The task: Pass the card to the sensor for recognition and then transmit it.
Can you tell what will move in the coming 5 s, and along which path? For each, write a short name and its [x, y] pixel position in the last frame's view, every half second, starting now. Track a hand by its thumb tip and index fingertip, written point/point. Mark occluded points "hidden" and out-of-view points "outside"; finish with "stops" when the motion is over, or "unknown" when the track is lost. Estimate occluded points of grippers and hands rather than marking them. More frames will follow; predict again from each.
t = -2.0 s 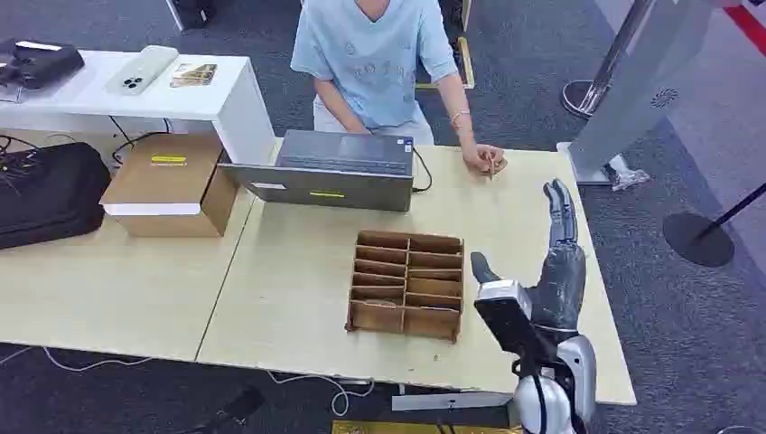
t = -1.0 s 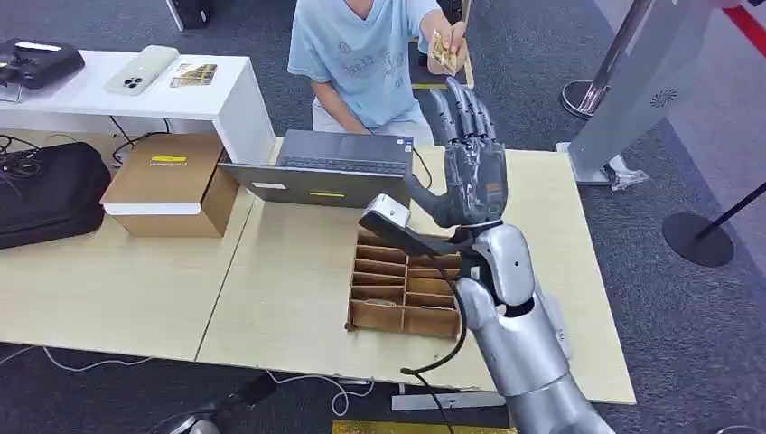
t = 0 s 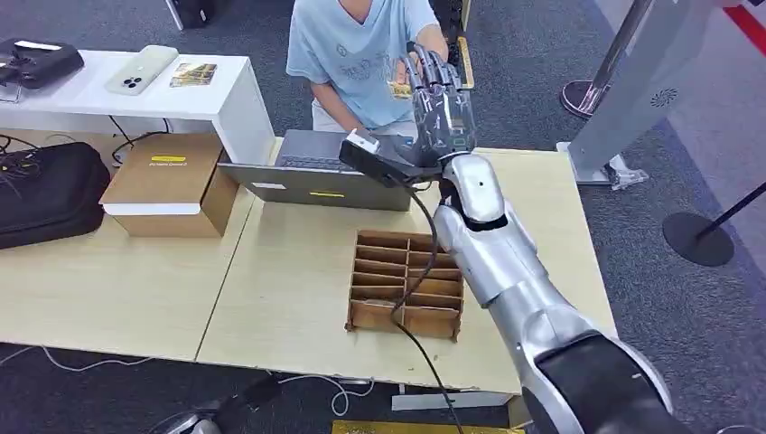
yellow printed card: [400, 77] hidden hidden hidden [420, 108] [461, 139] [502, 186] [524, 231] [544, 272] [553, 294] [554, 309]
robot hand: [393, 132]/[405, 58] [394, 122]/[401, 67] [395, 112]/[397, 77] [396, 102]/[394, 86] [418, 99]/[422, 88] [477, 129]/[479, 122] [524, 176]/[523, 171] [547, 221]/[548, 217] [568, 263]/[569, 258] [575, 287]/[577, 282] [576, 301]/[578, 296]
human hand: [401, 77]/[413, 79] [402, 82]/[414, 85] [403, 88]/[415, 90] [405, 94]/[416, 96] [464, 136]/[481, 142] [484, 158]/[501, 167] stops

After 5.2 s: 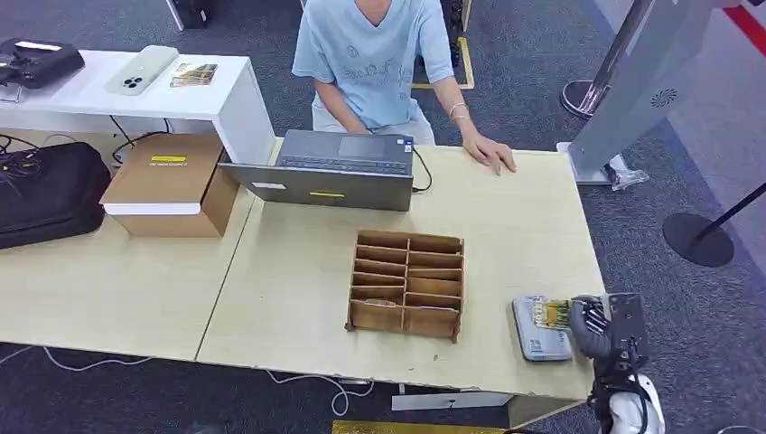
yellow printed card: [553, 313] [553, 317] [551, 314] [560, 302] [578, 273] [588, 257] [521, 212] hidden hidden hidden hidden
robot hand: [574, 305]/[576, 300] [571, 308]/[573, 303] [569, 305]/[571, 301] [580, 296]/[584, 291] [601, 271]/[604, 264] [608, 261]/[612, 252] [528, 214]/[530, 203] [446, 167]/[444, 154] [361, 121]/[356, 107] [330, 119]/[320, 104] [338, 128]/[332, 114]
human hand: [486, 163]/[498, 173] [486, 163]/[498, 173] [486, 163]/[498, 173] [486, 163]/[498, 173] [486, 163]/[498, 173] [486, 163]/[498, 173] [486, 163]/[498, 173] [486, 163]/[498, 173] [486, 163]/[498, 173] [465, 152]/[476, 161] [389, 113]/[396, 126]

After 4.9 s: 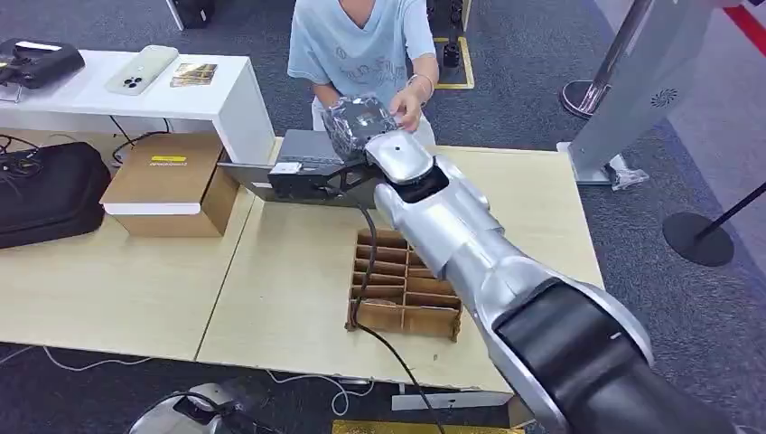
robot hand: [334, 128]/[327, 114] [351, 127]/[345, 113] [352, 121]/[346, 106] [373, 110]/[372, 93] [368, 109]/[367, 92] [375, 109]/[374, 91] [380, 109]/[380, 90] [370, 108]/[367, 87] [359, 100]/[358, 56] [390, 87]/[402, 57] [440, 202]/[477, 138]
human hand: [393, 110]/[400, 123] [378, 120]/[386, 131] [375, 122]/[385, 133] [377, 123]/[388, 136] [377, 128]/[389, 142] [379, 131]/[391, 148] [381, 134]/[393, 152] [380, 130]/[391, 146] [388, 134]/[399, 149] [416, 124]/[429, 131] [453, 144]/[468, 143]

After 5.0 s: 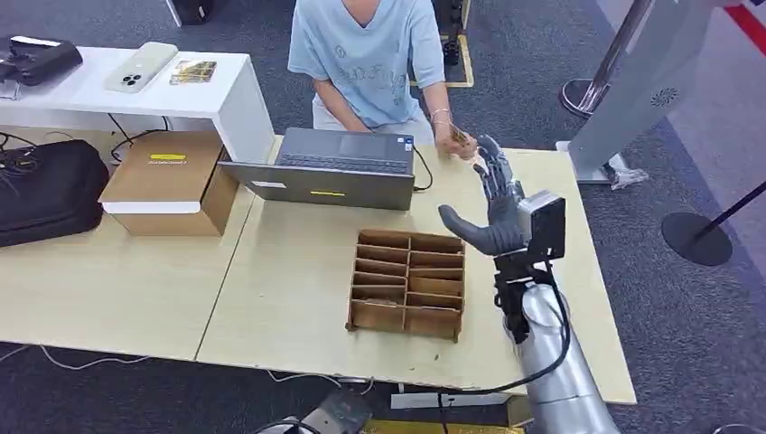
robot hand: [443, 210]/[482, 144] [460, 276]/[502, 200] [446, 309]/[461, 224] [438, 333]/[428, 243] [474, 350]/[479, 267] [457, 343]/[467, 269] [424, 338]/[425, 264] [429, 332]/[429, 263] [442, 326]/[443, 264] [451, 315]/[455, 269] [452, 319]/[457, 259]

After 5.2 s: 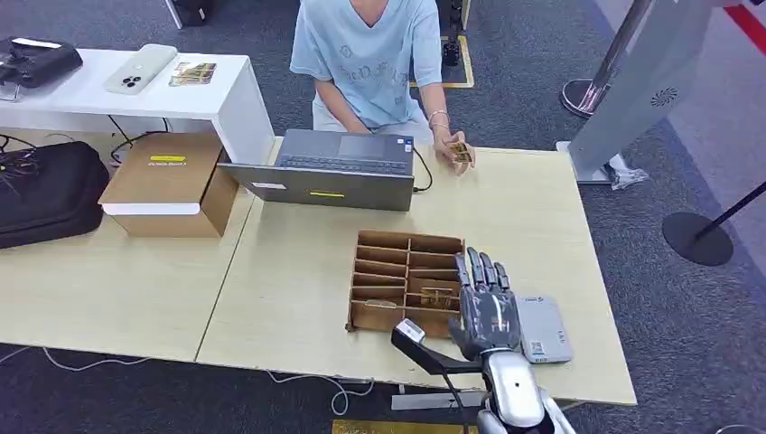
robot hand: [452, 320]/[458, 255] [448, 323]/[455, 259] [445, 319]/[451, 253] [446, 318]/[451, 266] [448, 317]/[450, 279] [449, 317]/[450, 293] [451, 316]/[453, 292] [458, 309]/[461, 279] [453, 303]/[455, 271] [446, 302]/[446, 271] [447, 301]/[446, 272]

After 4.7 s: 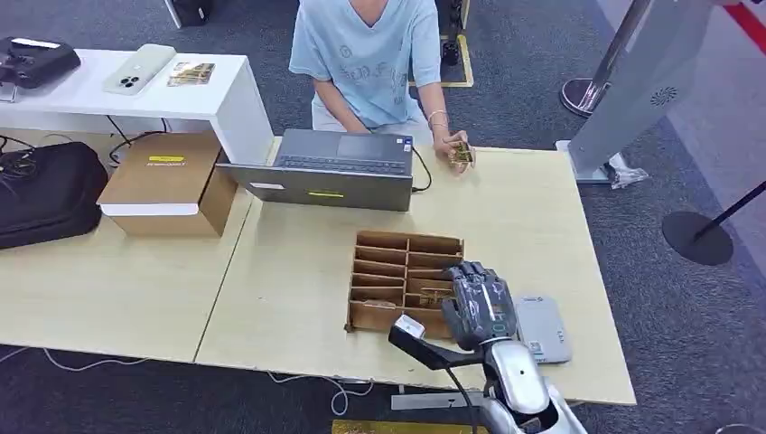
yellow printed card: [438, 297] [438, 297] [438, 297] [438, 297] [437, 298] [434, 300] [431, 298] [423, 285] [416, 272] [382, 184] [339, 85]
robot hand: [446, 302]/[445, 271] [448, 301]/[446, 273] [444, 302]/[444, 275] [443, 305]/[442, 274] [443, 307]/[443, 275] [441, 306]/[440, 284] [440, 303]/[438, 288] [442, 291]/[440, 277] [445, 279]/[442, 266] [414, 190]/[409, 178] [359, 90]/[354, 79]
human hand: [455, 152]/[469, 149] [455, 152]/[469, 149] [455, 152]/[469, 149] [455, 152]/[469, 149] [455, 152]/[469, 148] [455, 152]/[469, 148] [455, 151]/[469, 147] [453, 150]/[469, 146] [452, 150]/[468, 144] [448, 147]/[466, 141] [442, 134]/[458, 132]

